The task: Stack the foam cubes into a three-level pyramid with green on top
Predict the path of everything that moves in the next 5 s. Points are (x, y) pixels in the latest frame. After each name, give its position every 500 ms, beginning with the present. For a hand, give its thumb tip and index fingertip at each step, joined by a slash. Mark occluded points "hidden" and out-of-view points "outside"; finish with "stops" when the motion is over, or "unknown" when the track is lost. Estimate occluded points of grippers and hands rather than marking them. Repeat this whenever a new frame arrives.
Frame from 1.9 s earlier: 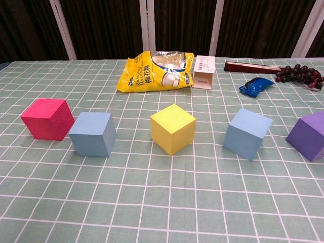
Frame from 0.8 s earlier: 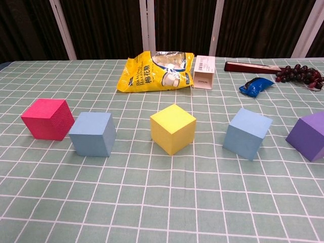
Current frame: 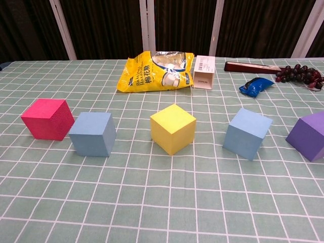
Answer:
light blue foam cube: (93, 134) (93, 134) (93, 134) (97, 132) (111, 123) (133, 118) (149, 117) (156, 115) (152, 110) (150, 110) (154, 110)
yellow foam cube: (173, 129) (173, 129) (173, 129) (173, 129) (173, 129) (177, 129) (188, 129) (197, 130) stops
left robot hand: outside (61, 145)/(90, 88) (76, 146)/(102, 93) (94, 145)/(117, 98) (113, 134)/(133, 91) (137, 128)/(156, 87) (153, 127)/(171, 88) (160, 126)/(178, 87) (156, 121)/(173, 82) (154, 121)/(170, 82) (159, 121)/(174, 81)

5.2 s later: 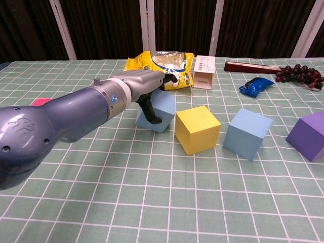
light blue foam cube: (156, 110) (153, 112) (149, 113) stops
left robot hand: (160, 121)/(176, 81) (157, 124)/(172, 83) (146, 118)/(164, 73) (118, 101)/(135, 45) (60, 85)/(77, 15) outside outside outside outside outside outside
right robot hand: outside outside outside outside outside outside outside (242, 142)/(199, 84) (221, 147)/(185, 96) (208, 143)/(179, 94) (206, 140)/(182, 93)

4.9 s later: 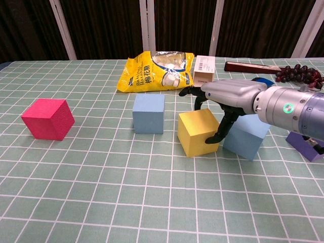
yellow foam cube: (199, 132) (201, 125) (202, 114) (198, 110) (193, 110) (187, 112) (184, 114) (182, 115) stops
right robot hand: (207, 142)/(180, 95) (206, 132)/(188, 84) (206, 122)/(192, 76) (200, 118)/(188, 72) (194, 117)/(183, 72) (188, 119)/(178, 74) (184, 121)/(174, 76) (182, 122)/(172, 79) (181, 123)/(171, 79) (183, 126)/(172, 85) (184, 129)/(170, 85)

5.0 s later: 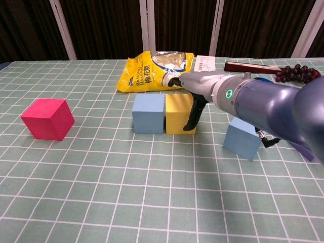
light blue foam cube: (247, 134) (247, 134) (249, 133) (258, 130) (259, 126) (253, 122) (244, 119) (233, 114) (226, 113) (223, 115) (220, 114)
right robot hand: (184, 129)/(170, 85) (199, 128)/(180, 79) (243, 134)/(223, 85) (261, 141)/(244, 94) (268, 136)/(252, 90) (261, 134)/(243, 86) (254, 131)/(234, 83) (244, 125)/(221, 80) (237, 123)/(212, 82) (234, 126)/(208, 85) (231, 126)/(206, 85)

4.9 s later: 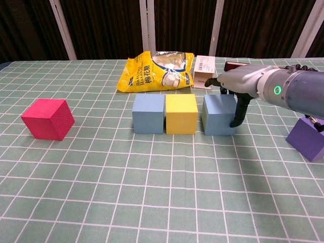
light blue foam cube: (220, 114) (219, 114) (216, 114) (215, 113) stops
right robot hand: (231, 126)/(206, 85) (230, 126)/(205, 85) (226, 125)/(202, 85) (225, 125)/(201, 84) (222, 125)/(199, 85) (221, 126)/(197, 85) (221, 126)/(197, 86) (222, 126)/(200, 86) (228, 125)/(207, 82) (257, 135)/(233, 87) (260, 146)/(235, 98)

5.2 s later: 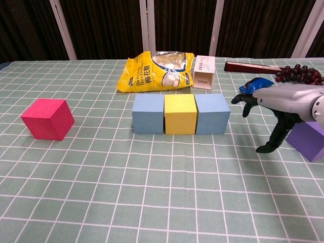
right robot hand: (257, 150)/(232, 102) (250, 148)/(228, 101) (243, 149)/(222, 101) (240, 150)/(219, 102) (236, 152)/(215, 103) (240, 152)/(218, 103) (252, 148)/(230, 98) (286, 133)/(261, 77) (312, 133)/(289, 74) (321, 148)/(306, 88) (323, 156)/(314, 96)

